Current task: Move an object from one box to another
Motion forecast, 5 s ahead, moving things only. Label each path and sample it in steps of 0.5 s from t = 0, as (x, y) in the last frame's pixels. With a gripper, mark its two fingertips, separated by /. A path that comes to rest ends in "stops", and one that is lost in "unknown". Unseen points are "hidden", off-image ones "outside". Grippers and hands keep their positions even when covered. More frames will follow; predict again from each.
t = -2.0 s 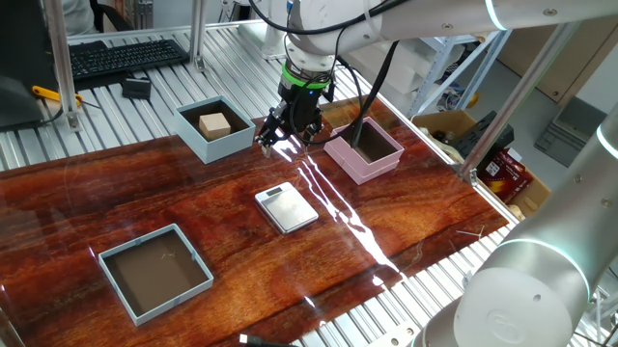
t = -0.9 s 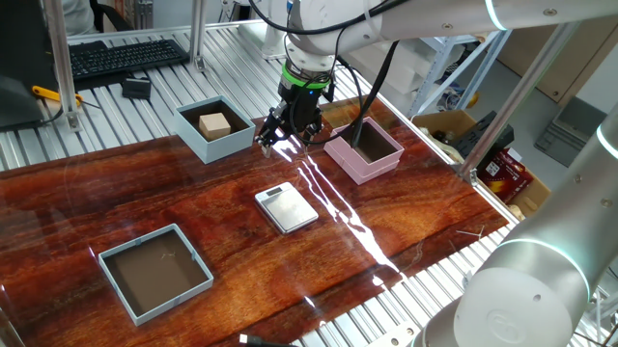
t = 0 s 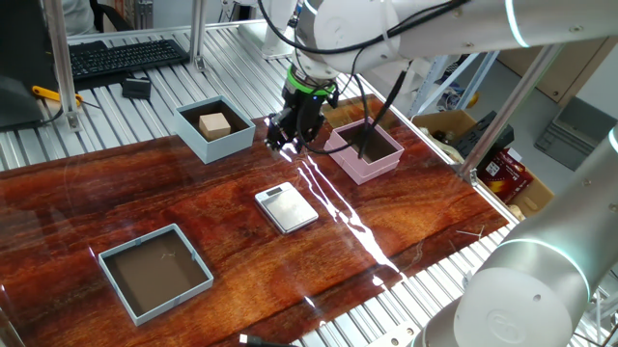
gripper: (269, 156)/(300, 148) (276, 156)/(291, 152) (283, 155)/(283, 155) (277, 155)/(277, 155) (268, 150)/(268, 150) (256, 142)/(256, 142) (248, 137)/(248, 137) stops

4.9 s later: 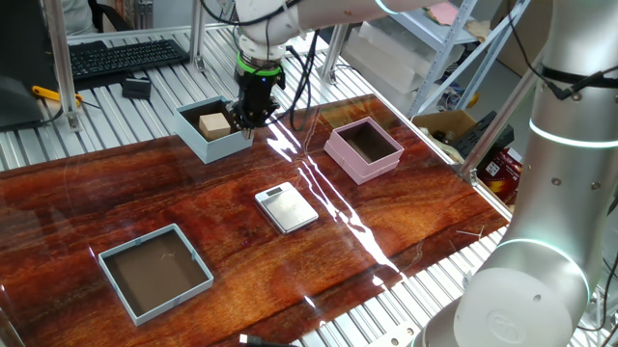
gripper: (246, 137)/(246, 137) (246, 137)/(246, 137) (246, 137)/(246, 137) (246, 137)/(246, 137) (246, 137)/(246, 137) (237, 132)/(237, 132) (229, 123)/(229, 123) (222, 117)/(222, 117) (218, 116)/(218, 116) stops

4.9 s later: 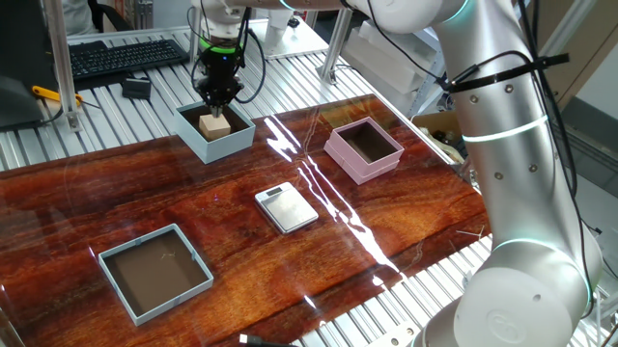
gripper: (215, 117)/(215, 117) (215, 118)/(217, 117) (209, 118)/(222, 116) (206, 118)/(226, 117) (200, 118)/(229, 116) (199, 120)/(229, 118) (195, 121)/(231, 118) (195, 123)/(231, 120) (195, 125)/(231, 122) (200, 128)/(225, 125) (202, 128)/(223, 126)

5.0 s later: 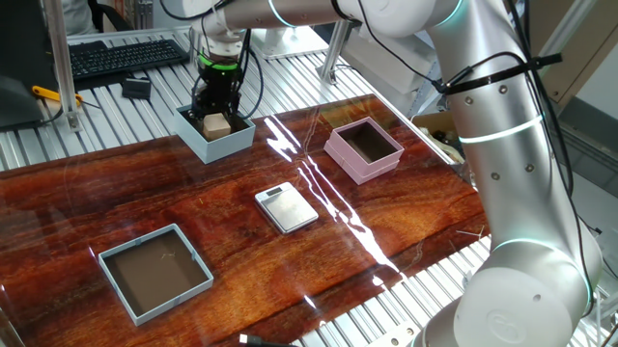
wooden cube: (216, 129) (217, 126) (217, 122) (221, 115) (227, 108) (239, 103) (254, 99) (264, 100) stops
gripper: (202, 128)/(223, 126) (203, 125)/(224, 122) (205, 120)/(226, 117) (209, 112)/(230, 109) (216, 105)/(237, 102) (225, 99)/(246, 96) (243, 96)/(263, 93) (255, 98)/(275, 94) stops

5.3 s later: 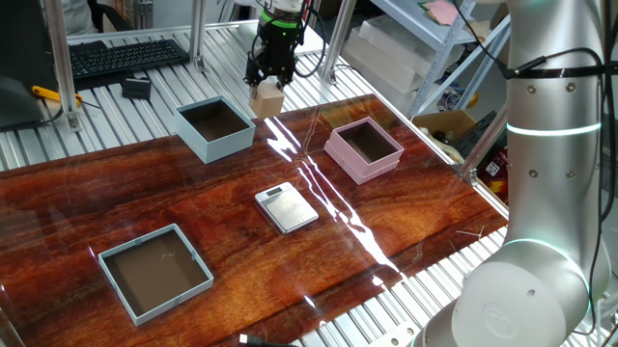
wooden cube: (267, 100) (267, 100) (267, 100) (267, 100) (267, 100) (281, 99) (306, 99) (328, 100) (340, 101) stops
gripper: (254, 97)/(275, 96) (254, 97)/(275, 96) (254, 97)/(275, 95) (255, 98)/(276, 97) (254, 97)/(275, 95) (272, 96)/(292, 93) (297, 94)/(315, 90) (322, 97)/(338, 92) (330, 98)/(345, 92) stops

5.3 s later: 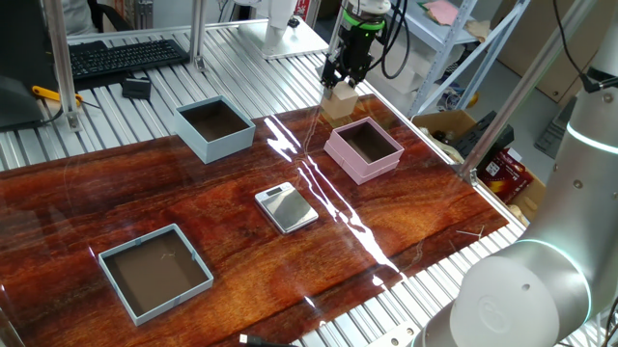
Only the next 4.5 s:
wooden cube: (339, 100) (339, 99) (339, 99) (339, 100) (340, 100) (345, 101) (360, 102) (383, 104) (391, 109) (395, 116)
gripper: (328, 97)/(346, 93) (327, 96)/(347, 93) (327, 96)/(348, 94) (328, 96)/(346, 93) (328, 97)/(346, 92) (333, 98)/(351, 93) (354, 98)/(370, 93) (377, 100)/(392, 94) (391, 104)/(404, 97) (391, 111)/(404, 105)

